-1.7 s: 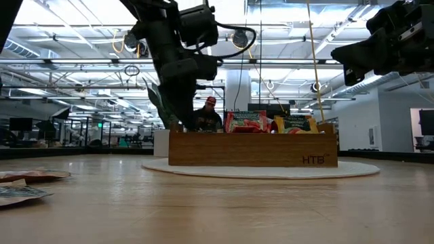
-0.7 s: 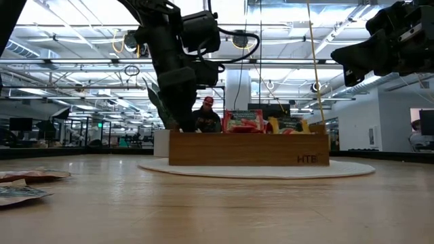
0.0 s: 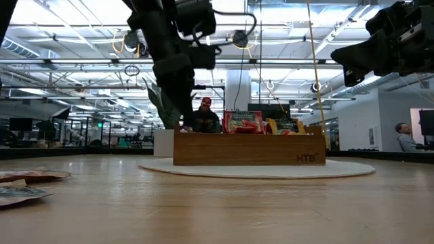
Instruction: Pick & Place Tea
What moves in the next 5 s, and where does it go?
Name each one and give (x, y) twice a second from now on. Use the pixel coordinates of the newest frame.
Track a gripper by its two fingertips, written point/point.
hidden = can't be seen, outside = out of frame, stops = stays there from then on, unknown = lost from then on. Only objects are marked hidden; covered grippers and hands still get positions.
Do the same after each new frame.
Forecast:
wooden tea box: (250, 148) (250, 148) (249, 148) (243, 148) (236, 147) (236, 147) (236, 147) (235, 147) stops
red strawberry tea packet: (243, 131) (243, 131) (243, 131) (239, 131) (232, 131) stops
yellow mango tea packet: (288, 136) (288, 136) (288, 136) (283, 136) (277, 136) stops
robot's left gripper: (194, 123)/(194, 123) (198, 118)/(198, 118) (206, 138)/(206, 138) (204, 160)/(204, 160) (190, 145)/(190, 145) (197, 133)/(197, 133) (193, 143)/(193, 143) (189, 162)/(189, 162) (190, 148)/(190, 149) (191, 136)/(191, 136) (180, 154)/(180, 154)

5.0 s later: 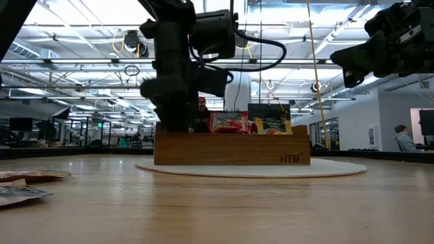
wooden tea box: (232, 147) (231, 147) (230, 147) (229, 147) (229, 147) (227, 147) (223, 147) (219, 148) (222, 148) (229, 148) (229, 148)
red strawberry tea packet: (229, 131) (228, 131) (227, 131) (226, 131) (226, 131) (224, 131) (220, 130) (216, 130) (220, 129) (228, 129) (228, 129)
yellow mango tea packet: (274, 136) (273, 136) (272, 136) (271, 136) (271, 136) (270, 136) (267, 136) (265, 136) (268, 136) (273, 136) (273, 136)
peach and green tea packet: hidden hidden hidden hidden hidden hidden hidden hidden hidden (186, 107) (181, 92)
robot's left gripper: (180, 154)/(180, 154) (180, 157)/(180, 157) (180, 170)/(180, 170) (184, 148)/(184, 148) (184, 141)/(184, 143) (159, 145)/(171, 150) (159, 157)/(170, 163) (164, 168)/(173, 173) (174, 171)/(175, 171) (191, 105)/(191, 105) (200, 81)/(200, 81)

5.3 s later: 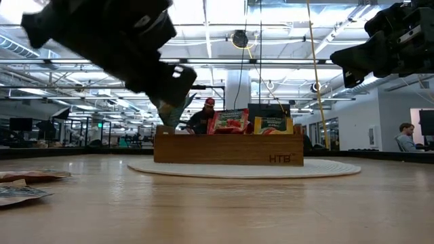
red strawberry tea packet: (228, 129) (228, 129) (228, 129) (228, 125) (232, 119) (232, 120) (231, 120) (229, 119) (226, 119) stops
peach and green tea packet: (170, 99) (178, 113) (184, 127) hidden hidden hidden hidden hidden hidden hidden hidden
robot's left gripper: (179, 92)/(179, 92) (188, 107)/(188, 107) (194, 122)/(194, 122) (200, 135)/(203, 136) (200, 132)/(207, 137) (194, 120)/(200, 128) (199, 113)/(204, 121) (192, 117)/(192, 118) (181, 146)/(181, 146) (181, 148)/(181, 148) (186, 137)/(186, 137)

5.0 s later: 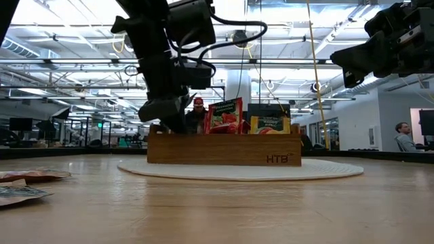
robot's left gripper: (186, 137)/(186, 137) (183, 139)/(183, 140) (176, 156)/(176, 156) (181, 158)/(181, 158) (183, 148)/(183, 149) (183, 147)/(183, 148) (188, 116)/(188, 118) (75, 88)/(72, 87) outside outside outside

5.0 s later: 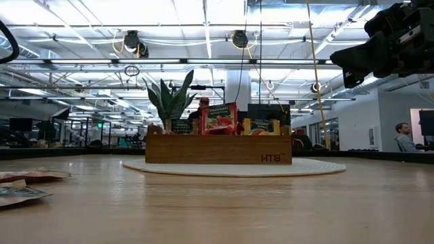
peach and green tea packet: hidden hidden hidden hidden hidden (92, 85) (167, 89) (181, 112) (185, 116) (181, 129) (177, 140)
pinkish orange tea packet: (33, 176) (42, 176) (49, 177) stops
robot's left gripper: outside outside outside outside outside (106, 74)/(106, 74) (166, 88)/(167, 88) (178, 114)/(180, 114) (178, 117)/(181, 118) (178, 118)/(182, 119) (175, 111)/(189, 114)

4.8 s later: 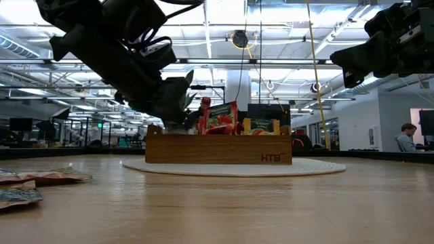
wooden tea box: (218, 148) (218, 148) (218, 148) (219, 148) (218, 148) (212, 147) (207, 147) stops
round white placemat: (235, 166) (235, 166) (235, 166) (235, 166) (234, 166) (228, 166) (223, 166) stops
red strawberry tea packet: (220, 122) (220, 122) (220, 122) (220, 122) (219, 123) (212, 123) (207, 123) stops
yellow mango tea packet: (262, 137) (262, 137) (262, 137) (262, 137) (261, 137) (256, 137) (251, 137) stops
peach and green tea packet: (178, 138) (176, 144) (176, 144) hidden hidden hidden (167, 136) stops
robot's left gripper: (175, 118)/(186, 121) (179, 86)/(190, 85) (186, 118)/(187, 118) (182, 138)/(182, 138) (180, 139)/(180, 139) (169, 160)/(169, 160) (172, 149)/(172, 149) (168, 141)/(168, 141) (176, 125)/(176, 125) (105, 52)/(102, 45) outside

